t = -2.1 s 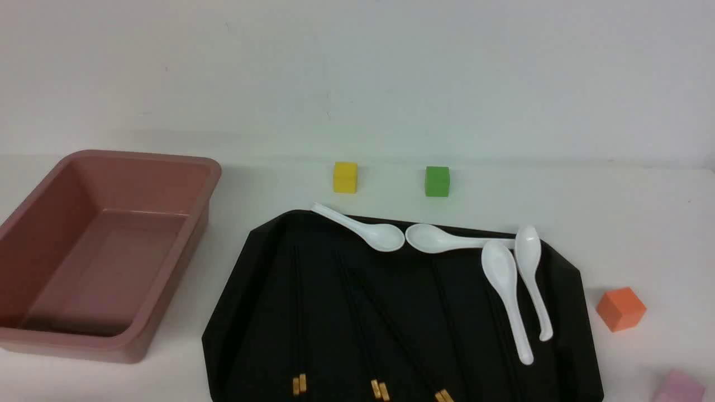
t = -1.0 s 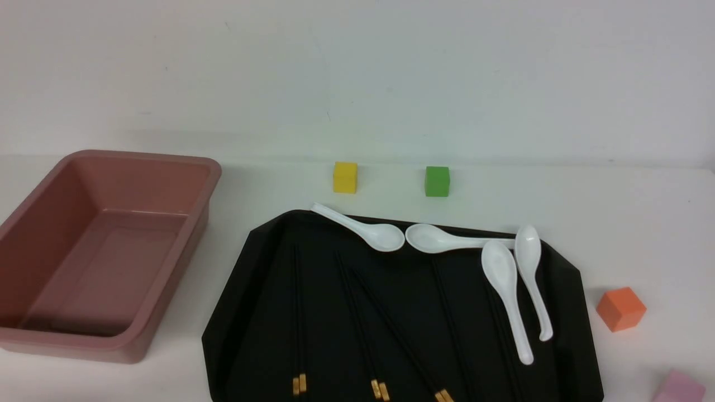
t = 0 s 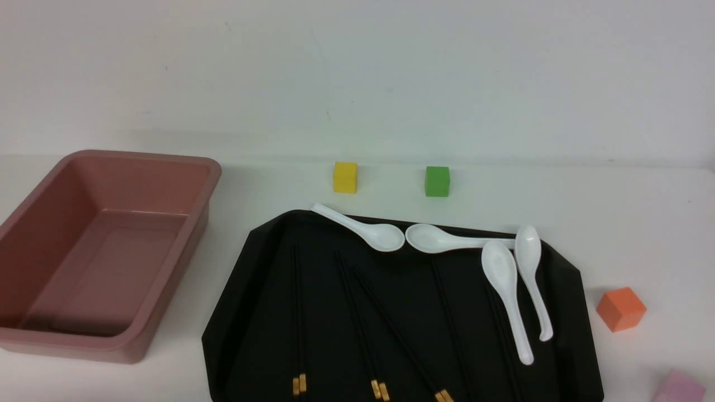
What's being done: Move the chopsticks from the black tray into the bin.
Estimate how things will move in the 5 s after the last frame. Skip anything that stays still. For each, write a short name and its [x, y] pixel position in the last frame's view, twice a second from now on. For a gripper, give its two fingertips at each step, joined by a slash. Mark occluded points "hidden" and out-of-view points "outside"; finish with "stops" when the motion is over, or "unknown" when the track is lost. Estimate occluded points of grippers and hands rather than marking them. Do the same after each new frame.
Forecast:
black chopstick with gold end: [295, 320] [295, 320] [295, 320] [295, 320] [295, 320] [295, 320] [295, 320] [284, 295] [270, 264] [256, 232] [213, 240]
black chopstick with gold end: [301, 319] [301, 319] [301, 319] [301, 319] [301, 319] [301, 319] [301, 319] [290, 294] [277, 262] [264, 231] [223, 240]
robot's left gripper: outside outside/[80, 397] [21, 348]/outside [178, 378]/[193, 356] [204, 400]/[232, 387] [287, 378]/[314, 371] [279, 362]/[313, 358] [284, 371]/[316, 367] [298, 368]/[311, 366] [292, 301]/[305, 298] [79, 242]/[95, 239]

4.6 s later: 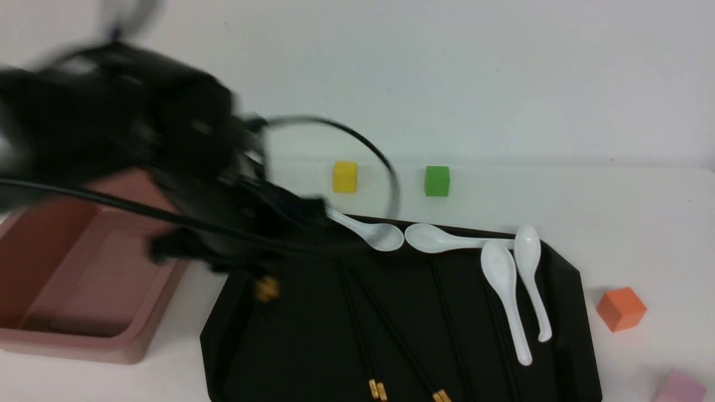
black chopstick with gold end: [254, 226] [203, 244] [152, 262] [101, 280] stops
black chopstick with gold end: [261, 224] [213, 243] [165, 262] [117, 281] stops
robot's left gripper: [260, 274]/[274, 271] [71, 248]/[86, 246] [99, 282]/[112, 280] [93, 261]/[113, 257] [83, 189]/[83, 189] [35, 291]/[35, 291] [37, 364]/[37, 364] [38, 367]/[38, 367] [20, 373]/[22, 372] outside outside

